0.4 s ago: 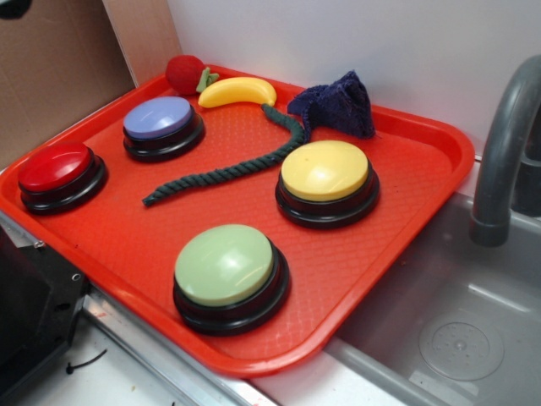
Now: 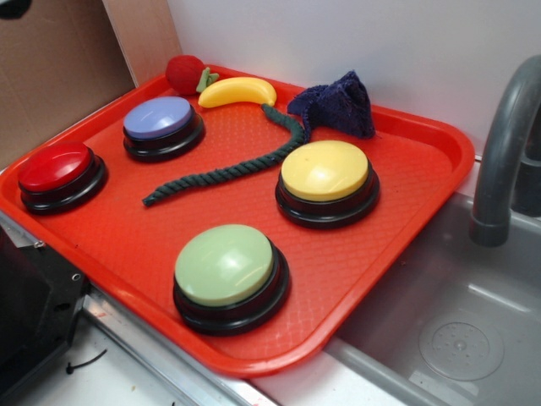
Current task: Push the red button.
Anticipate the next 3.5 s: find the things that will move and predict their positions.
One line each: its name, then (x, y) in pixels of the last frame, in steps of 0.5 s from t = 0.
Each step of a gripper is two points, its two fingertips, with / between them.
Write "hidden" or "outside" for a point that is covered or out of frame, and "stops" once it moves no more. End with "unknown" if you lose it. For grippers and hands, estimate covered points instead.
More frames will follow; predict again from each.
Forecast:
robot's right gripper: outside/(20, 13) (28, 53)/(81, 61) (33, 120)/(81, 135) (68, 144)/(109, 163) (68, 127)/(110, 145) (62, 75)/(107, 92) (60, 54)/(107, 71) (61, 42)/(109, 59)

